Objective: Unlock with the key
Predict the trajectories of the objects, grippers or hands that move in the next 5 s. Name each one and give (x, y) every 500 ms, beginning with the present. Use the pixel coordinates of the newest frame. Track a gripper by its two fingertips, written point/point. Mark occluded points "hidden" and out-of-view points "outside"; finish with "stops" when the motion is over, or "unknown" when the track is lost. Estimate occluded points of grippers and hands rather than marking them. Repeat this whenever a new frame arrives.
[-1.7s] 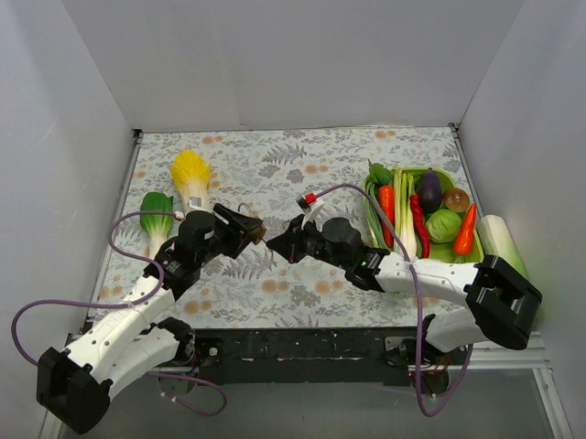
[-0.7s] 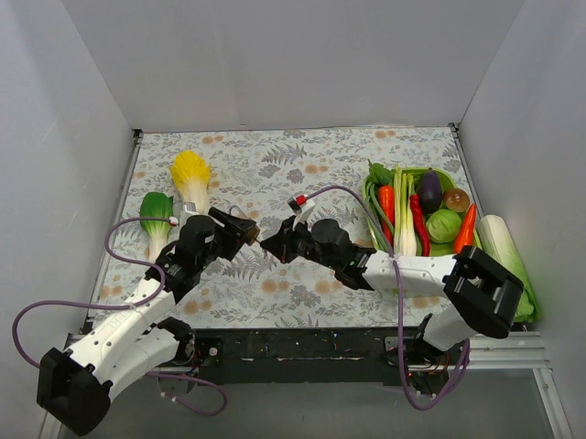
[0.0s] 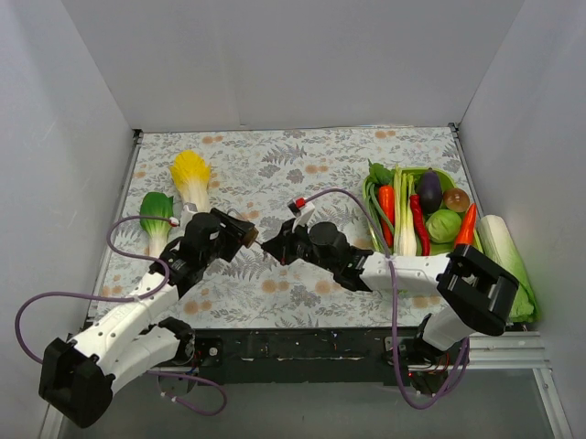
large brass padlock: (243, 229) (238, 239) (235, 248) (245, 245) (253, 242) (256, 239) (256, 238) hidden hidden (256, 238) (256, 238)
small metal key on a ring: (262, 246) (277, 251) (292, 256) (303, 256) (312, 257) (313, 259) (308, 259) (301, 268) (298, 274) stops
robot's left gripper: (242, 239)/(251, 224) (230, 246)/(241, 231) (229, 263)/(241, 250) (241, 259)/(254, 246) (246, 253)/(260, 241) (248, 251)/(270, 233) (242, 230)/(270, 217) (285, 251)/(296, 263) (293, 267)/(295, 272) stops
robot's right gripper: (262, 244)/(262, 244) (281, 262)/(281, 262) (291, 254)/(291, 254) (303, 253)/(303, 253) (313, 254)/(313, 254) (315, 257)/(315, 257) (309, 257)/(309, 257) (295, 266)/(295, 266) stops

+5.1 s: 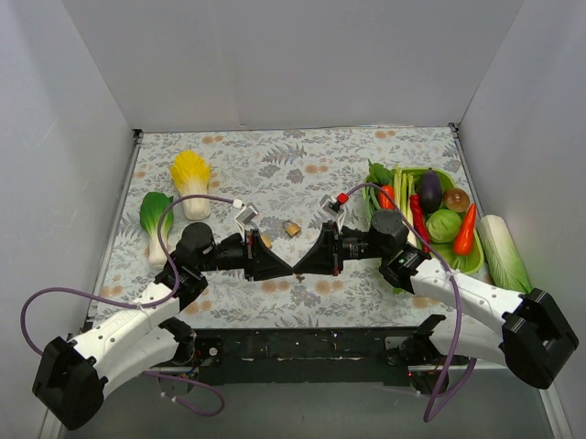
small metal key on a ring: (298, 274) (293, 273) hidden hidden hidden hidden hidden hidden hidden (291, 289) (289, 288)
robot's left gripper: (293, 270)/(293, 271) (289, 266)/(290, 266) (282, 276)/(283, 275) (280, 283)/(281, 281) (278, 284)/(279, 283) (278, 282)/(279, 280) (264, 282)/(283, 262) (245, 271)/(268, 255) (272, 259)/(284, 264) (282, 273)/(286, 281) (284, 277)/(287, 282)
robot's right gripper: (293, 268)/(293, 268) (293, 266)/(300, 248) (284, 284)/(294, 265) (279, 287)/(288, 269) (280, 284)/(284, 275) (280, 279)/(280, 279) (280, 275)/(280, 275) (288, 278)/(288, 278) (290, 291)/(290, 291) (289, 297)/(289, 297) (286, 296)/(286, 296)

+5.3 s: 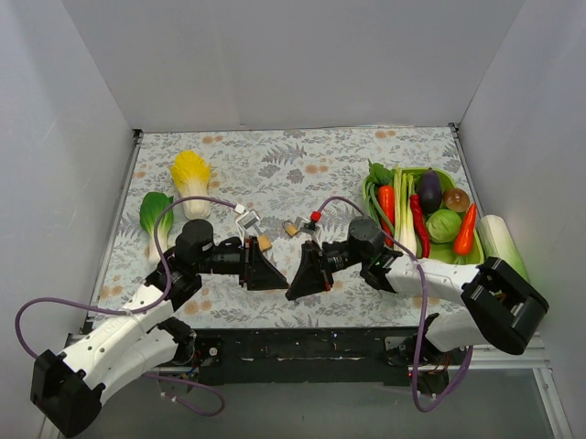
small metal key on a ring: (289, 289) (289, 288) (290, 288) (292, 288) (294, 289) (292, 286) (293, 283) (302, 278) (311, 273) (319, 269) (324, 268)
robot's left gripper: (286, 280)/(288, 284) (288, 283)/(288, 283) (287, 275)/(288, 275) (288, 275)/(289, 275) (288, 276)/(289, 276) (286, 273)/(286, 274) (285, 274)/(285, 274) (261, 255)/(283, 250) (235, 258)/(261, 238) (240, 251)/(267, 236) (244, 251)/(269, 242)
robot's right gripper: (286, 296)/(286, 296) (286, 297)/(286, 297) (286, 295)/(284, 287) (290, 295)/(289, 286) (288, 285)/(288, 285) (287, 282)/(287, 282) (288, 283)/(288, 283) (294, 284)/(294, 284) (311, 272)/(311, 272) (320, 265)/(320, 265) (323, 266)/(323, 266)

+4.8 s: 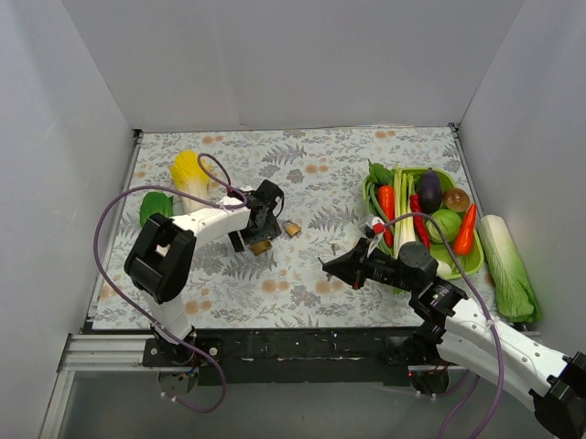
small metal key on a ring: (323, 267) (324, 269) (323, 270) (323, 272) (316, 278) (306, 280) (293, 272) (282, 265) stops
robot's left gripper: (242, 249)/(268, 238) (246, 251)/(269, 243) (249, 247)/(269, 241) (250, 247)/(269, 243) (261, 252)/(279, 246) (264, 247)/(278, 236) (265, 254)/(277, 241) stops
robot's right gripper: (323, 266)/(323, 266) (323, 268)/(323, 268) (323, 270)/(323, 270) (322, 271)/(322, 271) (324, 278)/(324, 278) (299, 279)/(299, 279) (285, 265)/(285, 265) stops

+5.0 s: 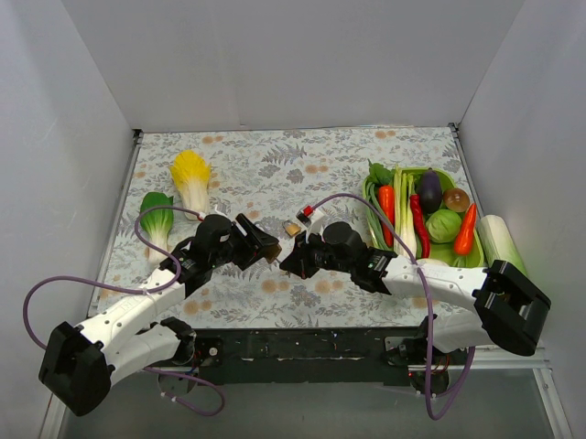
large brass padlock: (266, 243) (266, 243) (265, 241) (265, 240) (264, 239) (263, 238) (263, 238) (263, 238) (263, 236) (262, 231) (262, 225)
small metal key on a ring: (280, 265) (281, 264) (280, 262) (280, 261) (279, 260) (278, 259) (277, 257) (276, 255) (275, 252) (274, 250) (274, 247)
robot's left gripper: (265, 252)/(277, 240) (265, 251)/(277, 239) (266, 251)/(277, 238) (265, 250)/(276, 238) (265, 248)/(275, 236) (264, 248)/(274, 236) (262, 248)/(273, 236) (261, 247)/(271, 235) (263, 247)/(274, 235) (263, 244)/(272, 232) (264, 232)/(272, 225)
robot's right gripper: (280, 264)/(280, 264) (281, 263)/(281, 263) (281, 262)/(281, 262) (280, 261)/(280, 261) (279, 259)/(279, 259) (277, 258)/(277, 258) (276, 257)/(276, 257) (275, 256)/(275, 256) (274, 250)/(274, 250) (273, 247)/(273, 247) (272, 240)/(272, 240)

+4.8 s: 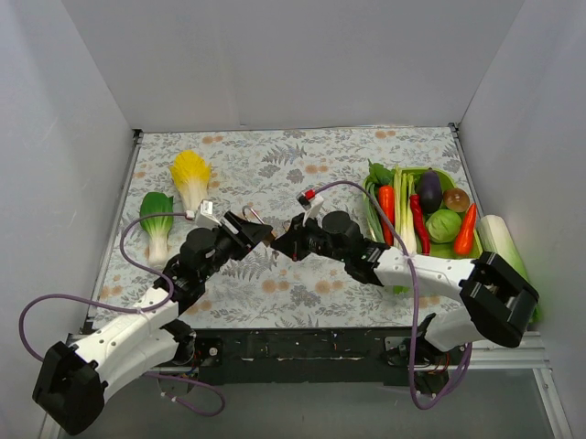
large brass padlock: (262, 228) (263, 219) (265, 210) (266, 204) (264, 203) (262, 202) (262, 202) (263, 201) (265, 205) (267, 209) (271, 207)
small metal key on a ring: (274, 248) (275, 244) (276, 241) (275, 236) hidden hidden hidden (274, 236) (275, 240) (277, 242) (279, 243)
robot's left gripper: (263, 236)/(272, 227) (265, 228)/(274, 222) (267, 219)/(275, 217) (269, 211)/(276, 213) (282, 218)/(285, 224) (278, 222)/(281, 226) (275, 219)/(279, 223) (273, 216)/(276, 219) (274, 217)/(278, 220) (274, 215)/(278, 217) (279, 217)/(280, 218)
robot's right gripper: (272, 242)/(272, 242) (272, 237)/(272, 237) (272, 232)/(272, 232) (272, 227)/(272, 227) (272, 221)/(272, 221) (270, 225)/(270, 225) (270, 224)/(270, 224) (271, 224)/(271, 224) (273, 227)/(273, 227) (275, 232)/(275, 232) (277, 233)/(277, 233)

